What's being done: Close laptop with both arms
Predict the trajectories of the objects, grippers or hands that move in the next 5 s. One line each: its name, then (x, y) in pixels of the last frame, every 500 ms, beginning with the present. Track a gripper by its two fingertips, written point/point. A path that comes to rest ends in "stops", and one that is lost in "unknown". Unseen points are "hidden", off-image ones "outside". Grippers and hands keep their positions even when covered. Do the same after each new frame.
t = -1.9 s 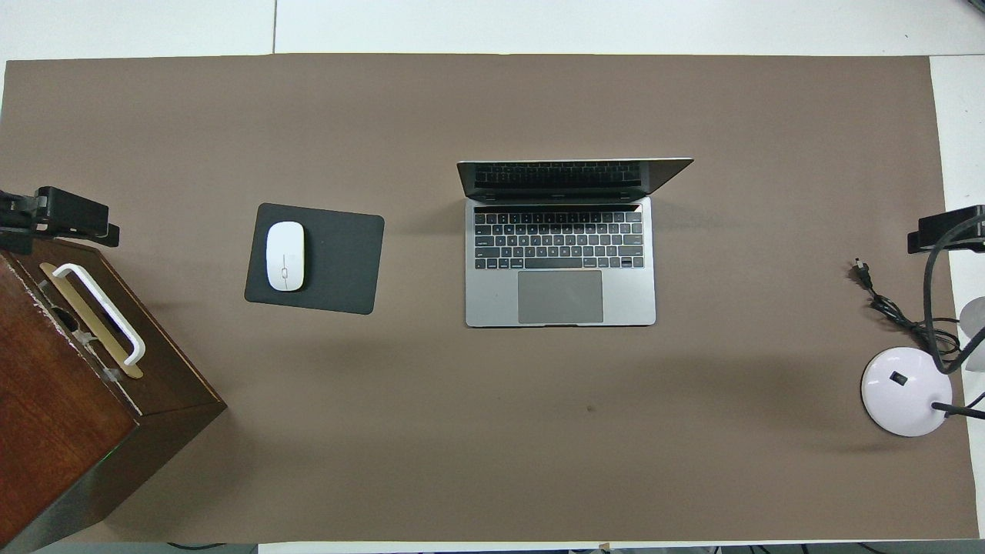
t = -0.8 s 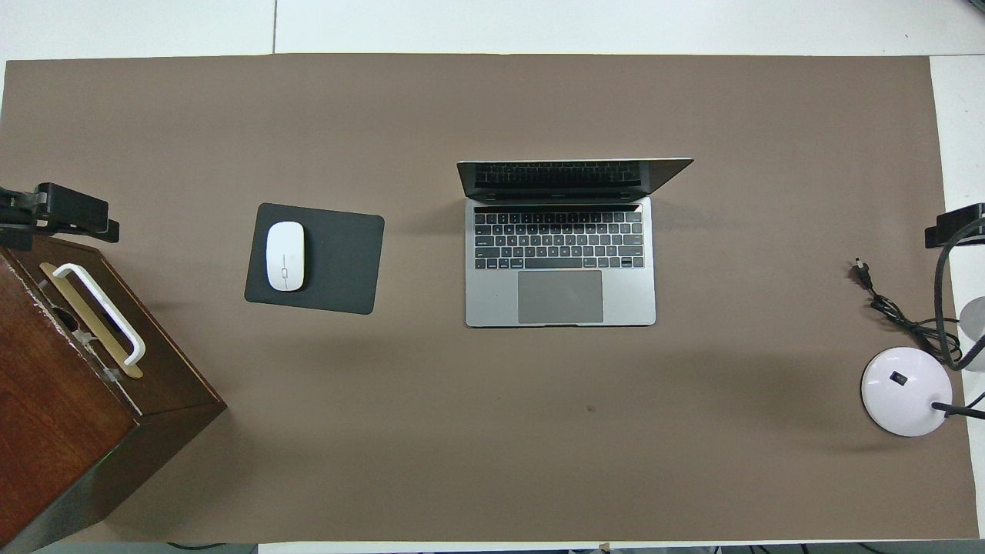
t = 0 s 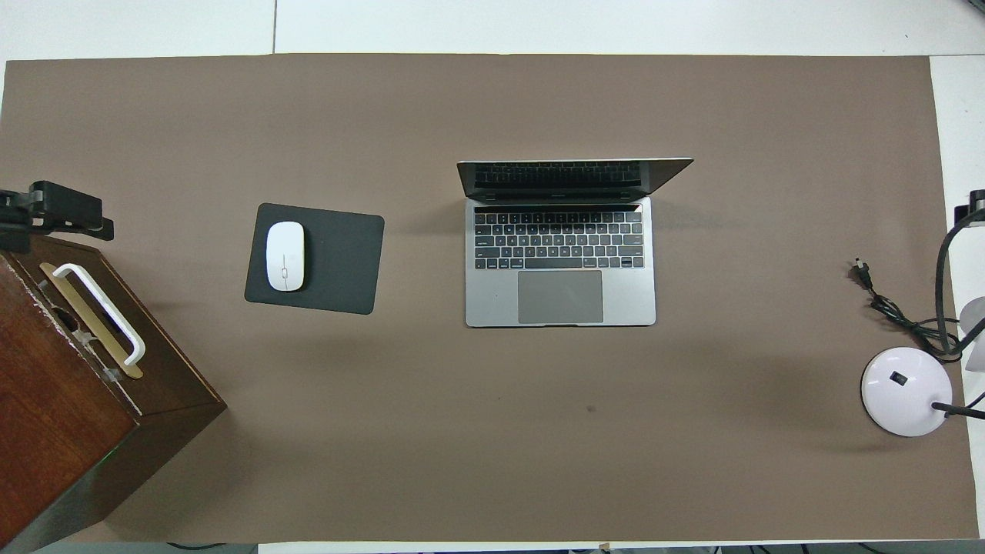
robot's left gripper: (103, 229)/(23, 243) (83, 235)/(70, 237) (80, 221)/(80, 221) (163, 206)/(163, 206) (274, 222)/(273, 222) (354, 256)/(354, 256) (429, 279)/(428, 279) (456, 297)/(455, 297) (466, 301)/(465, 301) (471, 306)/(471, 306) (478, 309)/(478, 309)
robot's right gripper: (964, 216)/(963, 216) (950, 152)/(949, 152) (787, 90)/(786, 90) (662, 130)/(661, 130) (595, 153)/(595, 153) (611, 138)/(611, 138) (626, 104)/(625, 104) (604, 79)/(603, 79) (561, 86)/(561, 86) (577, 76)/(577, 76) (585, 89)/(584, 89)

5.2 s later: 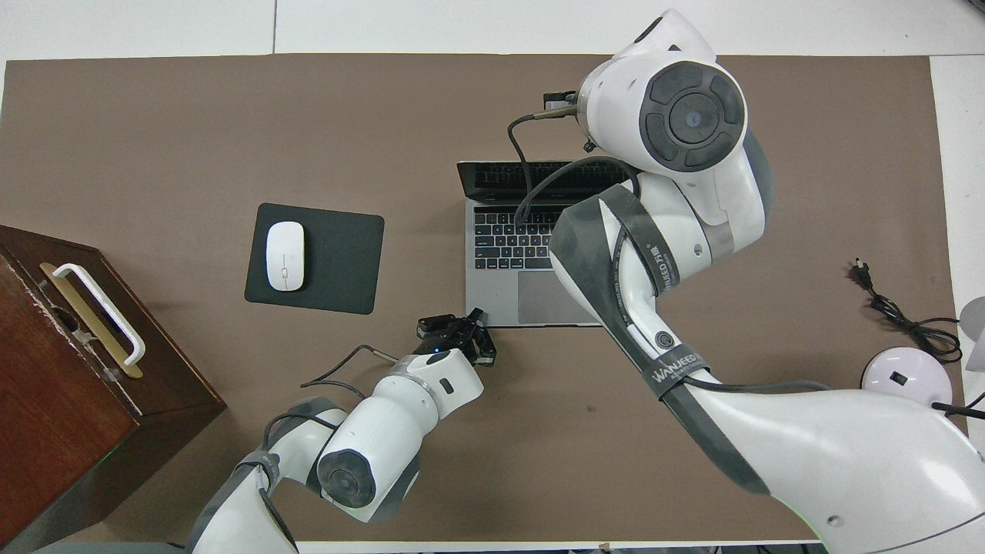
robot's right gripper: (585, 97)/(585, 97) (585, 130)/(585, 130) (594, 160)/(593, 160) (593, 185)/(592, 185) (593, 203)/(593, 203) (592, 231)/(591, 231) (617, 258)/(616, 258) (628, 277)/(628, 278) (624, 288)/(624, 288) stops

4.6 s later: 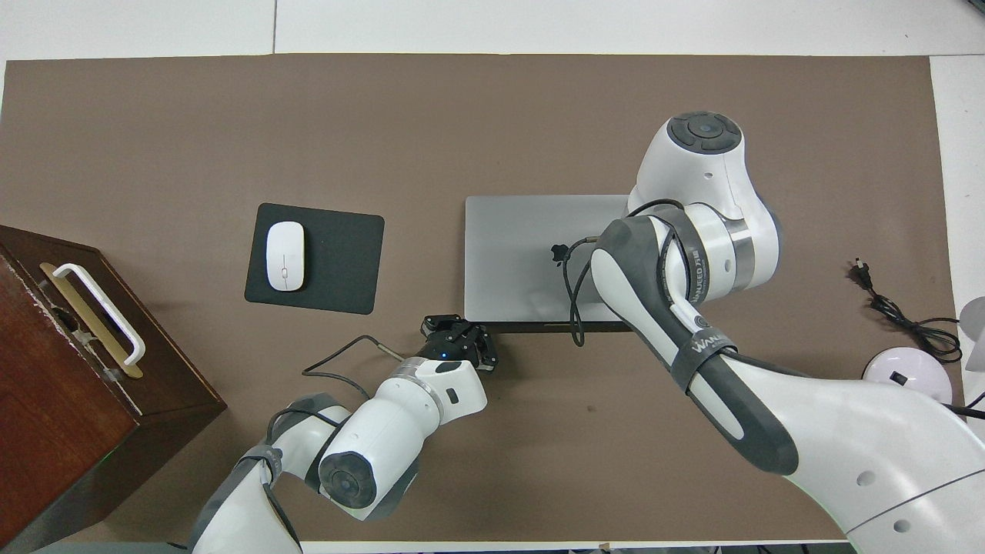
robot's left gripper: (483, 313)/(483, 313) (483, 313)/(483, 313) (483, 313)/(482, 313) (482, 312)/(482, 312) (474, 311)/(474, 311) (457, 325)/(457, 324) (419, 319)/(418, 319) (336, 279)/(336, 279) (264, 249)/(226, 251) (174, 215)/(99, 229) (109, 201)/(31, 222)
robot's right gripper: (623, 292)/(623, 292) (631, 293)/(631, 293) (692, 249)/(692, 249) (882, 197)/(867, 196) outside/(908, 206) outside/(929, 227) outside/(935, 248) outside/(934, 250) outside/(932, 253) outside/(923, 262) outside/(922, 264)

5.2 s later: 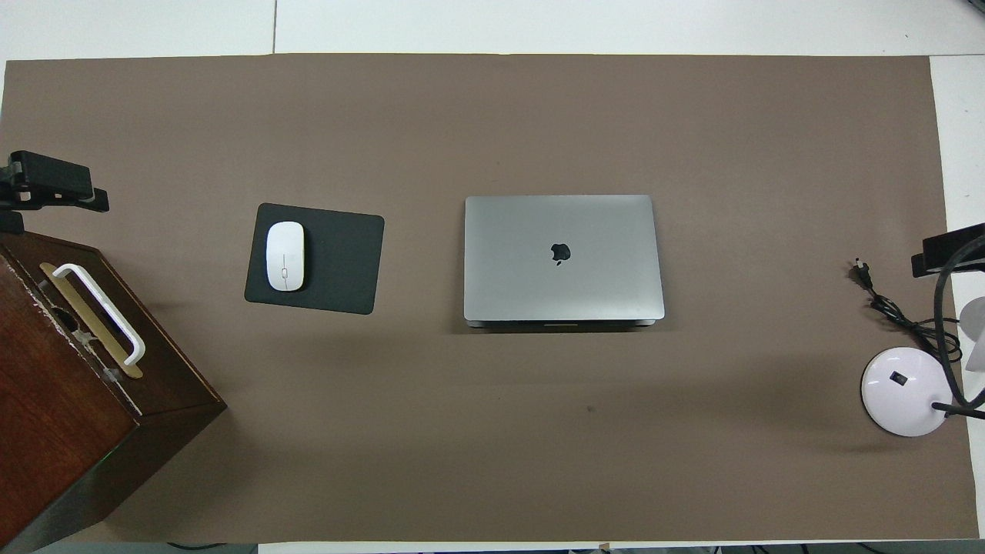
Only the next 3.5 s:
robot's left gripper: (97, 200)/(17, 222) (117, 211)/(38, 230) (120, 212)/(42, 231) (126, 211)/(47, 230) (118, 212)/(37, 230) (118, 218)/(35, 227) (127, 227)/(45, 235) (127, 228)/(45, 236)

